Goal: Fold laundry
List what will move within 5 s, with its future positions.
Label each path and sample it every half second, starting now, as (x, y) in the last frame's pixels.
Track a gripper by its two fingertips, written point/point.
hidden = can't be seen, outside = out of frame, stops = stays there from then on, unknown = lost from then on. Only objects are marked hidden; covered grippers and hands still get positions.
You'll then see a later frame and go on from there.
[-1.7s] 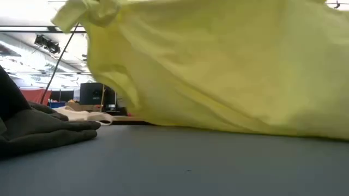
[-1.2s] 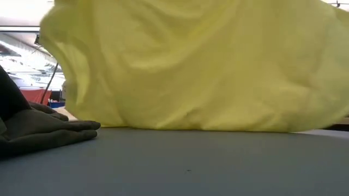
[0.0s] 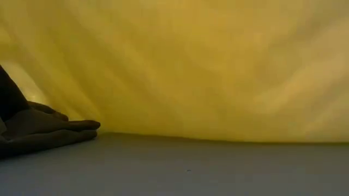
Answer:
yellow t-shirt: (188, 63) (192, 74) (197, 85) (202, 96) (210, 108) (218, 120) (224, 120) (231, 119) (229, 122) (218, 122) (202, 109)
robot's left gripper: outside outside outside (126, 64)/(127, 64) (115, 77)/(119, 76) (82, 99)/(75, 93) (86, 122)/(80, 120) (77, 132)/(77, 132) (78, 122)/(78, 122) (82, 112)/(82, 112) (73, 88)/(73, 88)
robot's right gripper: outside outside (268, 4)/(268, 4) (259, 60)/(261, 60) (248, 70)/(258, 71) (243, 82)/(246, 88) (264, 107)/(262, 108) (327, 99)/(327, 99) (303, 86)/(304, 87) (305, 122)/(303, 119) (331, 104)/(331, 104)

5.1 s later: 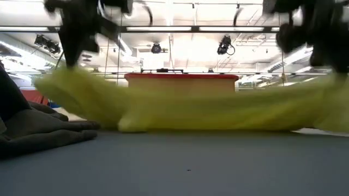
yellow t-shirt: (199, 106) (191, 87) (195, 81) (194, 70) (191, 90) (193, 106) (202, 119) (207, 123) stops
robot's left gripper: (70, 67)/(70, 67) (74, 30)/(74, 30) (121, 33)/(121, 33) (112, 15)/(112, 15) (41, 43)/(41, 43) (67, 73)/(67, 73) (92, 102)/(92, 102) (85, 96)/(88, 94) (63, 105)/(70, 101) (47, 102)/(48, 102) (43, 95)/(43, 95)
robot's right gripper: outside (338, 31)/(338, 31) (263, 14)/(263, 14) (272, 27)/(272, 27) outside (343, 86)/(343, 86) (296, 113)/(297, 114) (277, 96)/(286, 100) (297, 97)/(305, 103) (324, 104)/(329, 106) (329, 95)/(332, 100)

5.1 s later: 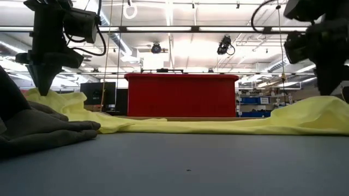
robot's left gripper: (43, 95)/(43, 95) (47, 95)/(48, 95) (49, 95)/(50, 96) (50, 95)/(51, 96) (61, 96)/(61, 96) (67, 95)/(72, 95) (61, 95)/(66, 96) (114, 72)/(117, 68) (130, 115)/(131, 112) (89, 135)/(91, 133) (93, 130)/(96, 128)
robot's right gripper: (323, 89)/(326, 96) (320, 116)/(321, 118) (340, 99)/(342, 98) (292, 90)/(297, 91) (312, 104)/(298, 104) (308, 125)/(303, 124) (313, 100)/(314, 99) (273, 93)/(280, 96) (285, 97)/(295, 100) (297, 116)/(300, 116) (308, 127)/(308, 127)

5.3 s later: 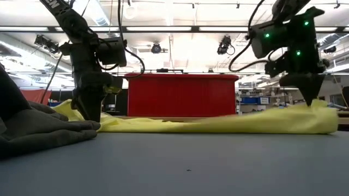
yellow t-shirt: (210, 124) (214, 125) (212, 126) (212, 126) (212, 126) (212, 126) (213, 125) (215, 125) (215, 125) (221, 125) (229, 113)
robot's left gripper: (94, 130)/(96, 128) (103, 128)/(105, 126) (104, 122)/(106, 120) (190, 74)/(188, 70) (237, 123)/(244, 123) (235, 132)/(235, 132) (220, 120)/(220, 120) (214, 125)/(214, 125) (215, 125)/(215, 125) (212, 127)/(212, 127) (217, 93)/(217, 93)
robot's right gripper: (314, 105)/(314, 105) (343, 101)/(347, 100) (323, 93)/(325, 93) (322, 104)/(311, 106) outside/(333, 113) outside/(348, 130) outside outside outside/(338, 128) outside outside

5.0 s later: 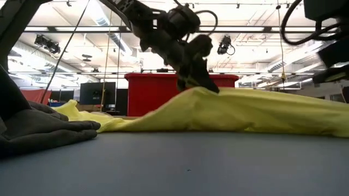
yellow t-shirt: (229, 113) (232, 110) (233, 107) (233, 114) (229, 125) (226, 125) (215, 128) (215, 128) (215, 128) (216, 128) (221, 126)
robot's left gripper: (217, 93)/(217, 93) (218, 87)/(218, 87) (224, 60)/(224, 60) (204, 98)/(204, 98) (186, 109)/(186, 109) (189, 109)/(189, 107) (170, 100)/(173, 91) (82, 114)/(84, 110) (82, 114)/(85, 114) (58, 99)/(61, 100) (95, 91)/(96, 88)
robot's right gripper: outside outside outside outside outside outside/(348, 119) outside (281, 100)/(283, 103) (231, 122)/(235, 125) (250, 137)/(255, 138) (242, 108)/(245, 110)

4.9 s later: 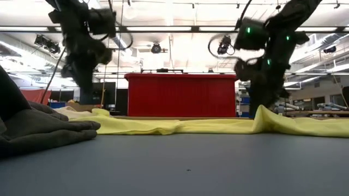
yellow t-shirt: (221, 126) (221, 126) (215, 128) (207, 127) (212, 129) (213, 129) (213, 129) (213, 129) (210, 128) (202, 124) (204, 126)
robot's left gripper: (87, 94)/(90, 92) (74, 124)/(75, 122) (21, 119)/(22, 119) (71, 75)/(71, 74) (35, 79)/(36, 77) (65, 66)/(57, 57) (61, 88)/(50, 82) (73, 79)/(63, 71) (79, 75)/(72, 65) (97, 88)/(89, 83) (89, 111)/(78, 107)
robot's right gripper: (250, 118)/(254, 119) (244, 108)/(247, 111) (258, 129)/(258, 134) (238, 83)/(237, 88) (195, 94)/(193, 99) (139, 94)/(141, 98) (119, 108)/(125, 112) (116, 126)/(118, 127) (140, 118)/(141, 118) (154, 88)/(154, 88) (157, 94)/(157, 94)

